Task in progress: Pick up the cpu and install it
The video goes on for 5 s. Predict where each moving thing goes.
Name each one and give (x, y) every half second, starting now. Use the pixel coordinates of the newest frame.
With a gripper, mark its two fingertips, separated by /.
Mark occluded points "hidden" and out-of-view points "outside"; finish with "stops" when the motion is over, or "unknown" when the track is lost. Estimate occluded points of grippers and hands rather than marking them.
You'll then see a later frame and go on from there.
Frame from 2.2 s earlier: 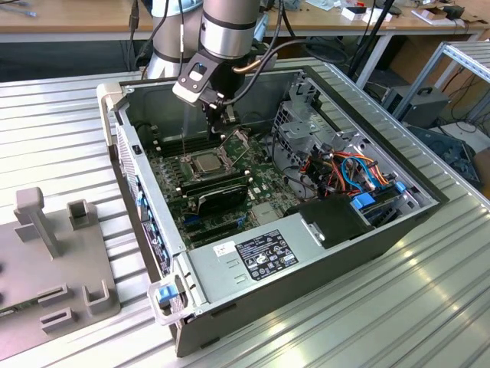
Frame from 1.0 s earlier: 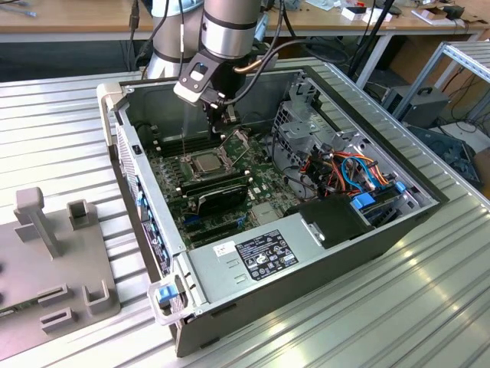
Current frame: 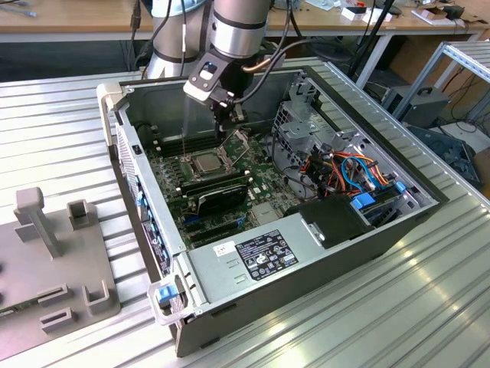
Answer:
gripper: (221, 136)/(221, 135) (225, 135)/(225, 134) (230, 134)/(230, 133) (237, 132)/(237, 132) (245, 131)/(245, 130) (251, 129)/(251, 129) (255, 129)/(255, 129) (255, 132)/(255, 131) (254, 136)/(254, 135) (253, 137)/(253, 137) (250, 138)/(250, 138)

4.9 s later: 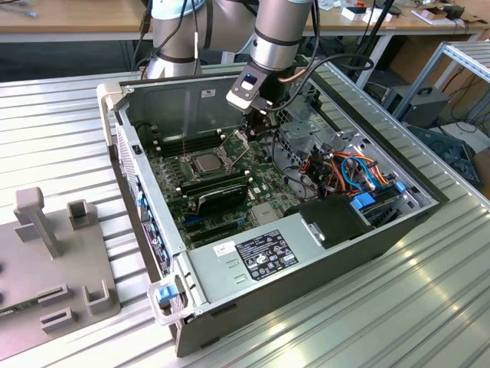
metal CPU socket load plate: (234, 148) (232, 147) (228, 146) (219, 153) (210, 160) stops
gripper: (251, 138)/(251, 138) (247, 139)/(247, 139) (240, 140)/(240, 140) (233, 142)/(232, 142) (226, 144)/(226, 143) (225, 144)/(225, 144) (218, 146)/(218, 146) (207, 150)/(207, 150) (199, 154)/(199, 154) (195, 157)/(195, 157) (194, 160)/(194, 160)

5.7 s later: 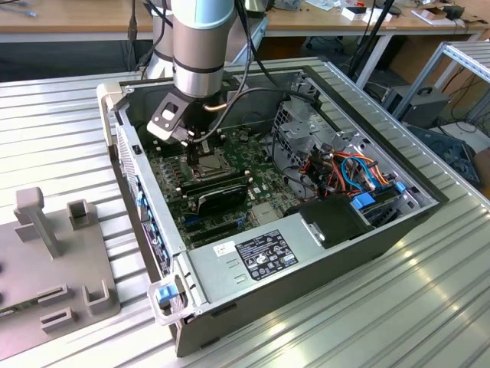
gripper: (194, 162)/(193, 162) (193, 163)/(193, 163) (193, 163)/(193, 162) (194, 158)/(194, 158) (194, 157)/(194, 157) (194, 154)/(194, 154) (195, 147)/(195, 146) (195, 146)/(195, 146) (195, 150)/(195, 150) (196, 154)/(195, 154) (196, 158)/(195, 157)

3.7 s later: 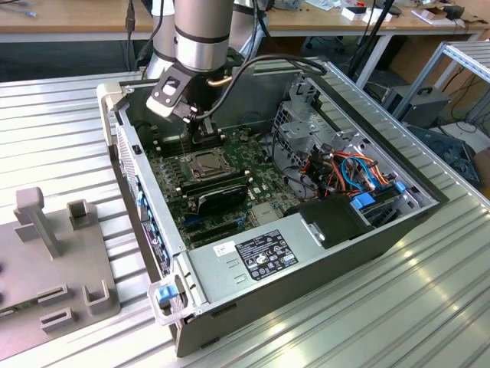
gripper: (195, 147)/(195, 147) (196, 153)/(195, 152) (196, 156)/(195, 155) (195, 159)/(195, 159) (197, 161)/(197, 161) (198, 162)/(197, 162) (196, 163)/(196, 163) (195, 164)/(195, 164) (195, 165)/(195, 164) (195, 164)/(195, 164) (195, 158)/(195, 157)

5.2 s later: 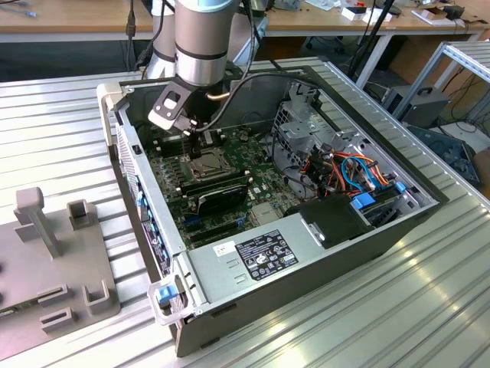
gripper: (196, 154)/(196, 154) (197, 151)/(197, 151) (202, 150)/(202, 150) (207, 149)/(207, 148) stops

